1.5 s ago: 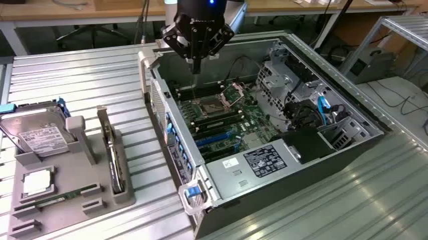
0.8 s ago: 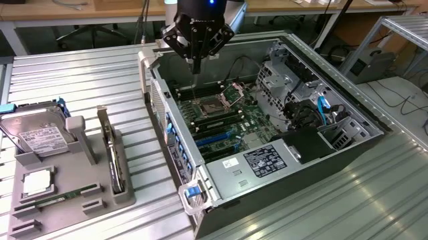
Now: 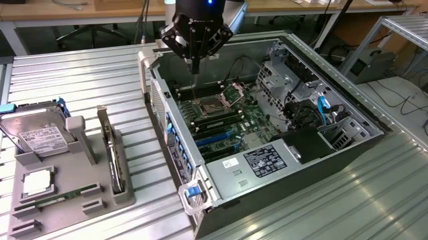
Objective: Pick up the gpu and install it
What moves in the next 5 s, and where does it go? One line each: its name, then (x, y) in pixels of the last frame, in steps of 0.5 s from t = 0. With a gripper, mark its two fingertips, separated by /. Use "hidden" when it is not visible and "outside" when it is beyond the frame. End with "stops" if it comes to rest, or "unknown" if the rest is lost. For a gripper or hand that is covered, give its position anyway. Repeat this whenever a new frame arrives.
black two-finger gripper: (193, 73)/(197, 73) (186, 74)/(191, 74) (180, 75)/(184, 75) (174, 76)/(178, 76) (166, 78)/(170, 78) (157, 80)/(161, 79) (148, 82)/(152, 81) (136, 83)/(141, 83) (124, 85)/(129, 85) (111, 87)/(117, 86) (96, 90)/(102, 89)

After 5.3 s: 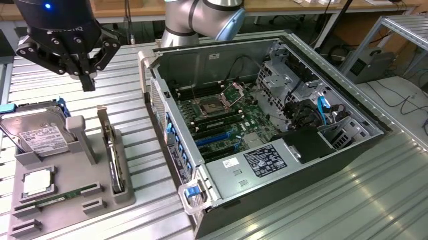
black two-finger gripper: (86, 91)/(92, 91) (85, 92)/(91, 91) (84, 94)/(90, 94) (84, 100)/(91, 99) (85, 105)/(92, 105) (86, 111)/(92, 110) (86, 115)/(92, 114) (86, 118)/(93, 117) (86, 120)/(93, 119) (85, 122)/(94, 120) (83, 122)/(97, 120)

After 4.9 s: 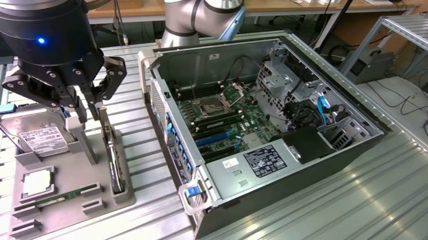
black two-finger gripper: (84, 122)/(96, 120) (79, 123)/(101, 119) (78, 125)/(104, 120) (80, 128)/(105, 124) (82, 132)/(107, 128) (84, 136)/(108, 131) (86, 140)/(109, 135) (87, 143)/(111, 139) (90, 147)/(112, 143) (91, 150)/(113, 146) (93, 152)/(115, 148)

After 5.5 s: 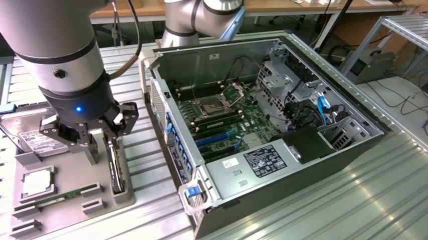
black two-finger gripper: (95, 154)/(116, 149) (96, 156)/(118, 151) (98, 158)/(119, 153) (99, 160)/(120, 155) (100, 162)/(121, 157) (101, 163)/(122, 159) (102, 164)/(122, 160) stops

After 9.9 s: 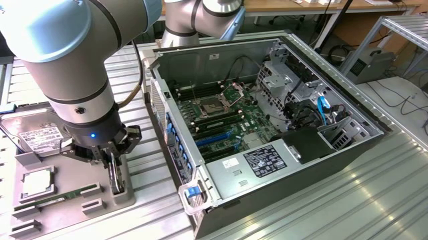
slim graphics card with metal bracket: (112, 157) (112, 156) (112, 156) (112, 155) (111, 153) (109, 150) (107, 147) (105, 143) (102, 137) (98, 130) (96, 125)
black two-finger gripper: (107, 168)/(118, 165) (108, 167)/(119, 165) (108, 167)/(119, 165) (107, 166)/(119, 164) (106, 165)/(118, 162) (104, 159)/(116, 157) (102, 154)/(114, 152) (99, 149)/(112, 146) (96, 141)/(109, 139) (91, 133)/(106, 130) (88, 127)/(104, 125)

